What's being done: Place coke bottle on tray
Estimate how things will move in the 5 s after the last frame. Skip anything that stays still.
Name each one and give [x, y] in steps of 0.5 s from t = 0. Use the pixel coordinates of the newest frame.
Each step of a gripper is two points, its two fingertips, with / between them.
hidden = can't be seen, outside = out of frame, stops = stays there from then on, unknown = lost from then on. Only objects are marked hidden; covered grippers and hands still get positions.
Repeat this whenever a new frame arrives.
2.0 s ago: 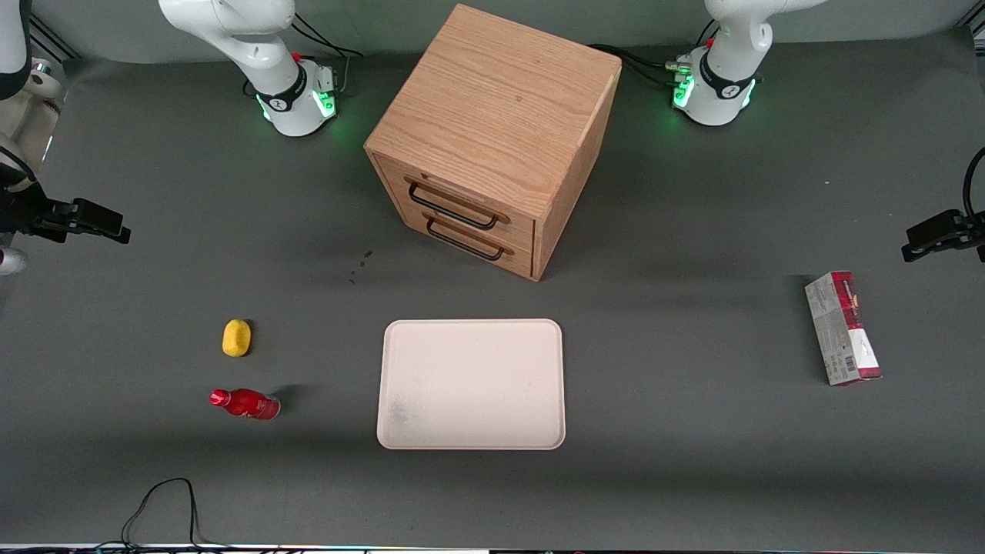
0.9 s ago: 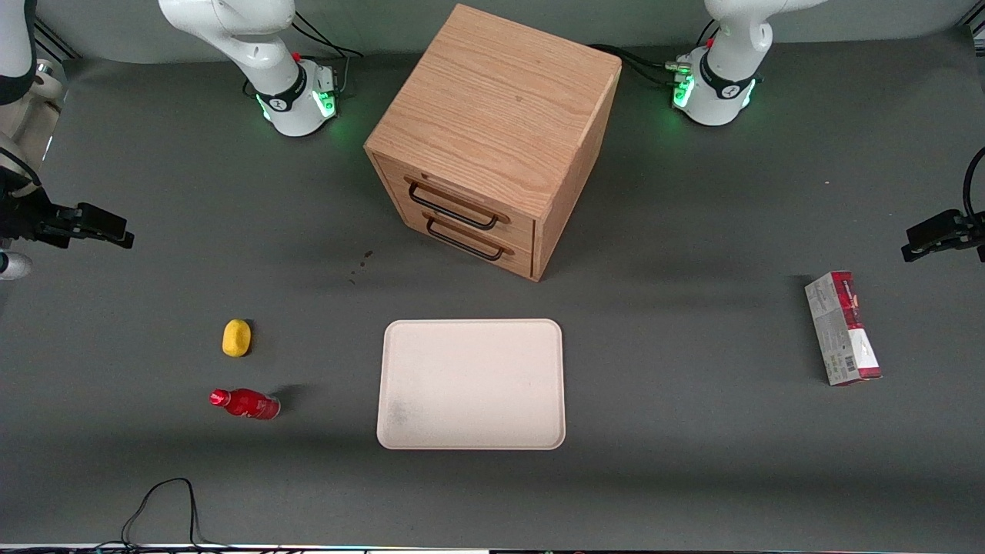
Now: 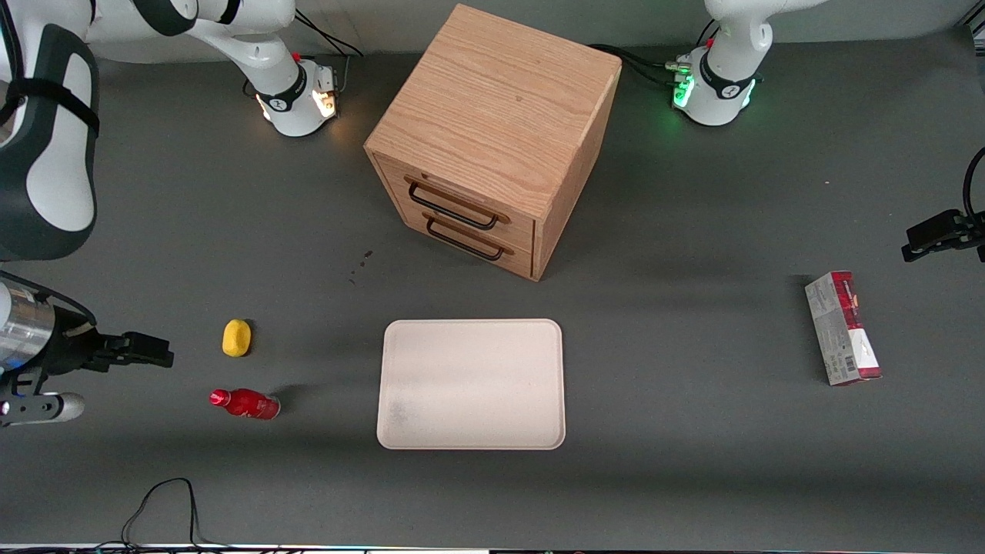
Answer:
red coke bottle: [248, 403] [248, 403] [248, 403] [248, 403] [248, 403] [248, 403] [227, 386] [180, 346] [145, 311] [228, 317] [311, 323]
gripper: [112, 365]/[171, 361] [147, 386]/[200, 383] [185, 404]/[234, 400] [206, 402]/[252, 398] [204, 400]/[249, 397] [217, 400]/[240, 398] [214, 400]/[230, 399] [155, 361]/[173, 359] [90, 293]/[112, 290] [164, 296]/[185, 290] [305, 291]/[326, 286]

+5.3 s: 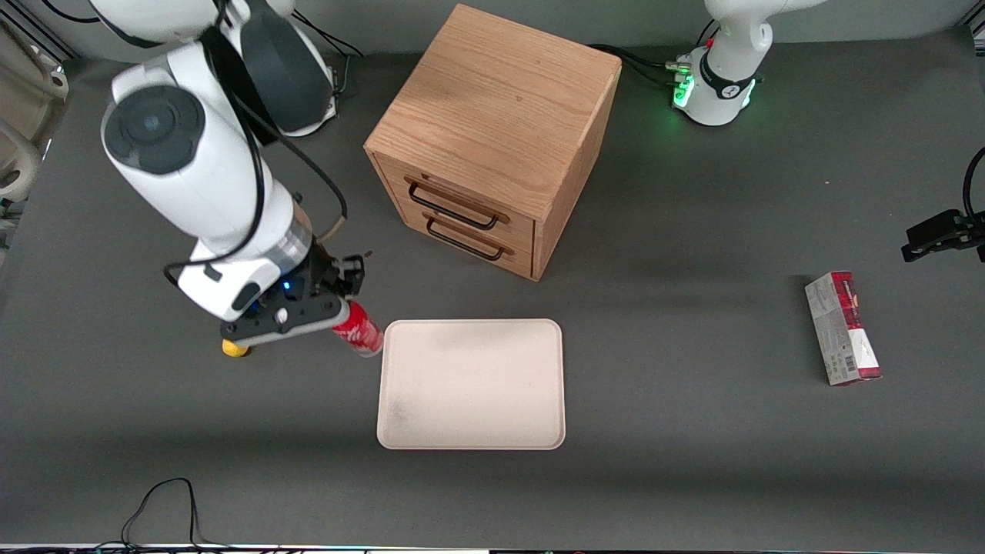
red coke bottle: [355, 326] [388, 386] [395, 393] [402, 399] stops
gripper: [326, 307]/[346, 302] [363, 375]/[380, 371] [383, 389]/[399, 386] [381, 390]/[397, 387] [367, 393]/[406, 385] [327, 346]/[381, 342] [249, 276]/[312, 274] [147, 258]/[208, 258] [99, 252]/[157, 255] [76, 249]/[134, 252] [77, 246]/[135, 249]

